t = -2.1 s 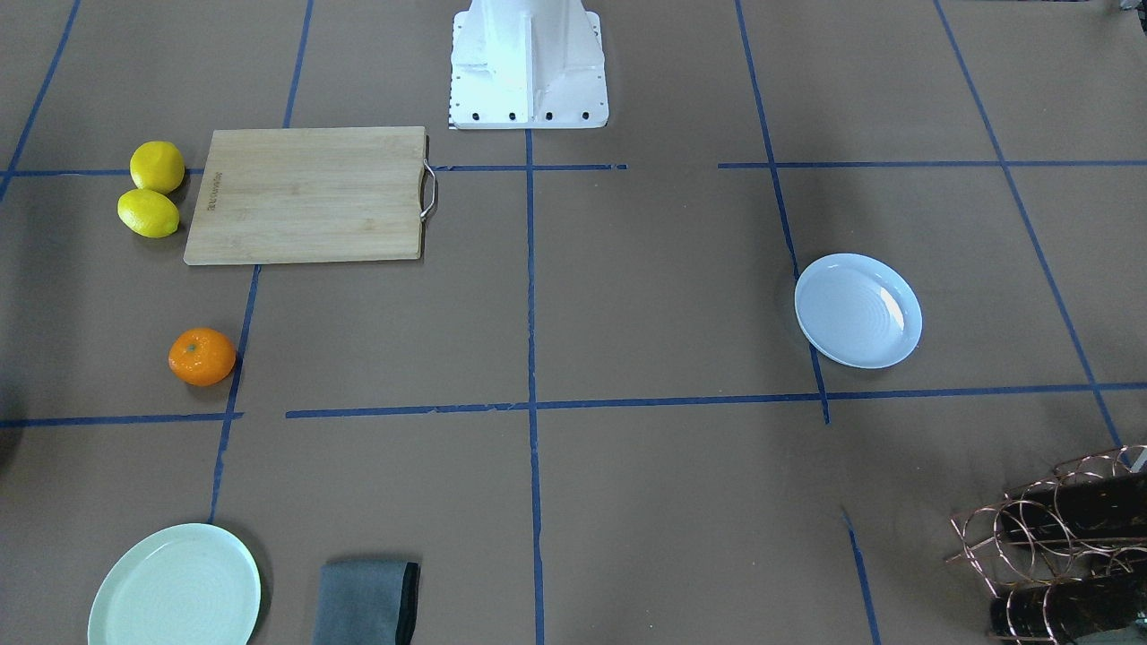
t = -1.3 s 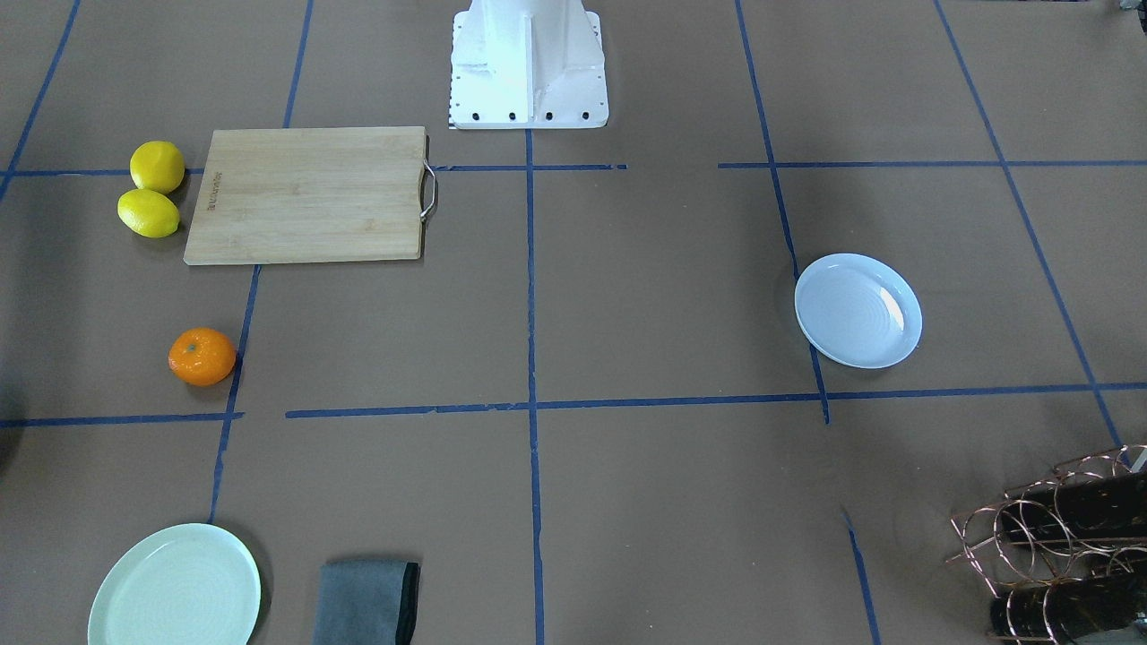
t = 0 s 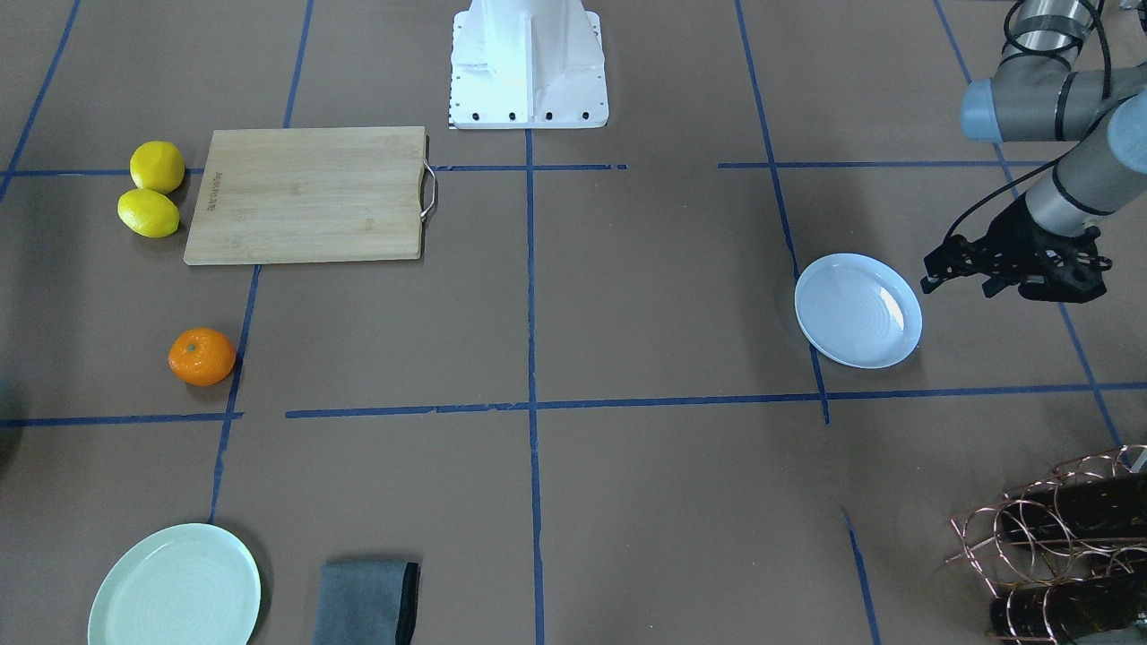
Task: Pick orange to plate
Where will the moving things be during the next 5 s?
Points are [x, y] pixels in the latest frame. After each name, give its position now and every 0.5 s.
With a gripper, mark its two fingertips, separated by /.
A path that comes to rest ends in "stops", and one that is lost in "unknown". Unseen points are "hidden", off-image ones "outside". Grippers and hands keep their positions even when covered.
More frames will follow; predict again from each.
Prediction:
pale blue plate: [858, 310] [858, 310] [858, 310] [847, 310] [807, 306] [732, 296] [599, 280] [526, 275] stops
robot's left gripper: [979, 294]/[922, 290] [949, 306]/[899, 304] [935, 309]/[895, 306] [920, 310]/[885, 308] [879, 303]/[878, 303] [750, 287]/[749, 287] [601, 269]/[599, 269] [591, 272]/[586, 272] [614, 274]/[576, 267] [649, 261]/[596, 249] [649, 259]/[596, 247]
robot's right gripper: outside outside outside outside outside outside outside outside outside [34, 320]/outside [180, 335]/[114, 337]

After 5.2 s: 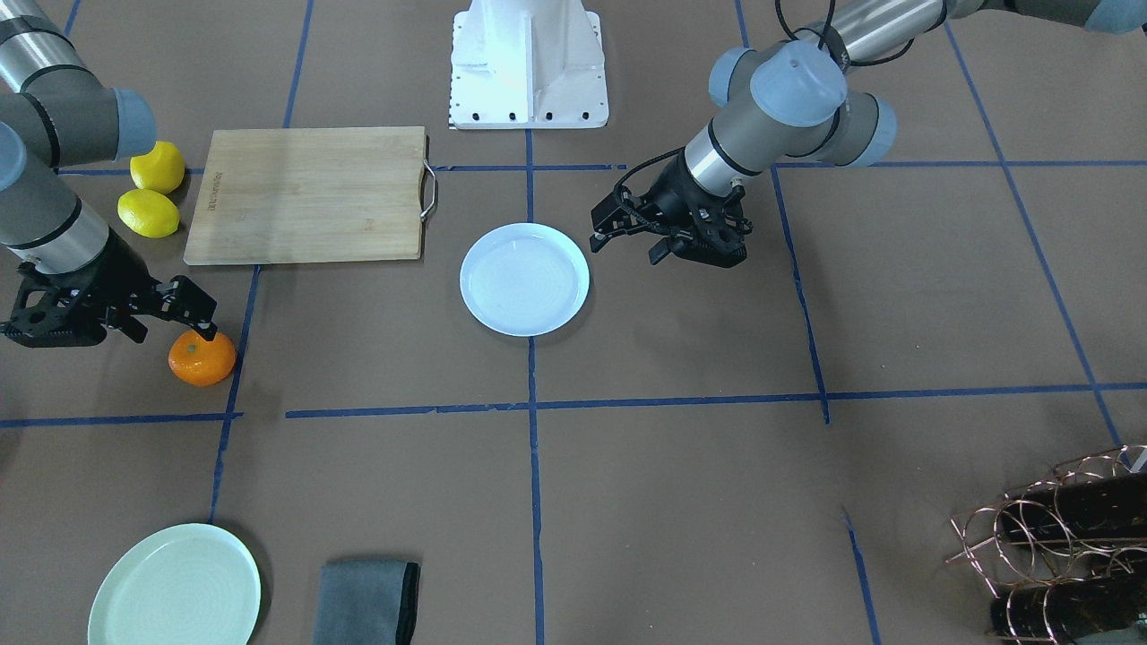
orange: [203, 357] [203, 357] [203, 357] [205, 356] [270, 341] [336, 326] [403, 309] [483, 274] [498, 277] [513, 279] [520, 279]
robot's left gripper: [649, 259]/[596, 247] [650, 260]/[596, 248] [653, 260]/[599, 248] [706, 247]/[653, 234] [840, 255]/[784, 240] [1045, 248]/[977, 229] [1120, 242]/[1045, 223] stops
robot's right gripper: [211, 336]/[146, 338] [231, 344]/[166, 345] [230, 353]/[165, 353] [235, 359]/[171, 359] [238, 359]/[183, 359] [312, 345]/[259, 347] [473, 299]/[424, 299] [533, 266]/[484, 265] [542, 276]/[494, 274] [547, 285]/[499, 282] [553, 288]/[496, 284]

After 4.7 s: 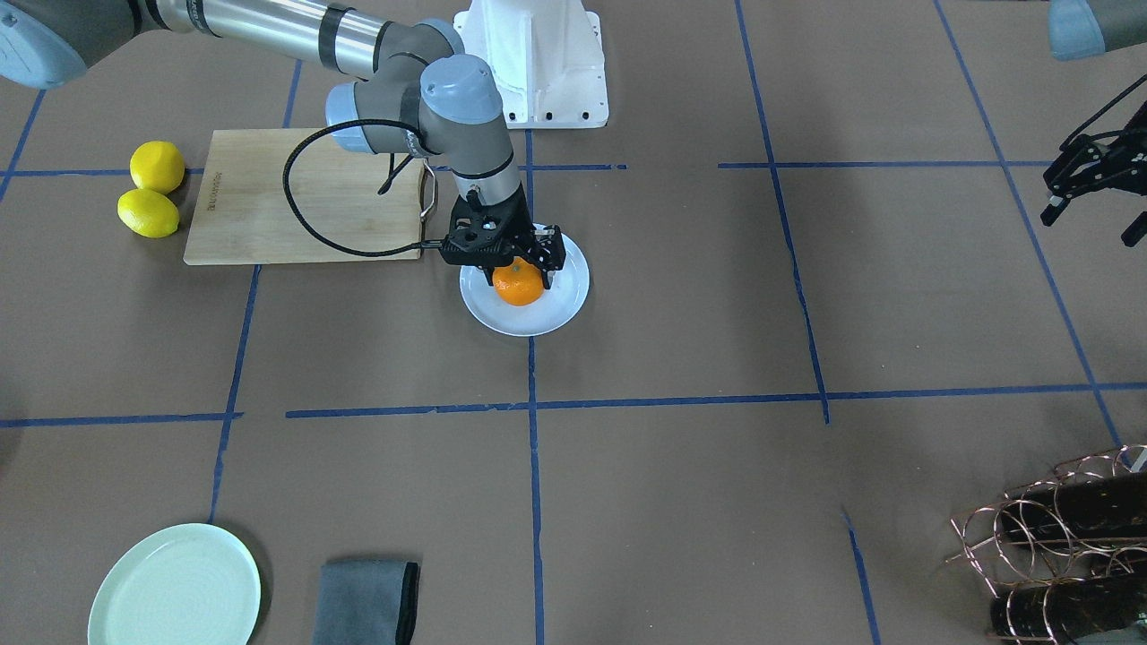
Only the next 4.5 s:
robot's left gripper: [1123, 242]/[1048, 223] [1122, 242]/[1047, 223] [1122, 242]/[1047, 223] [1137, 237]/[1061, 216] outside outside outside outside outside outside
robot's right gripper: [548, 288]/[498, 285] [553, 281]/[496, 279] [519, 224]/[457, 222] [377, 207]/[307, 206] [99, 220]/[15, 230] outside outside outside stops

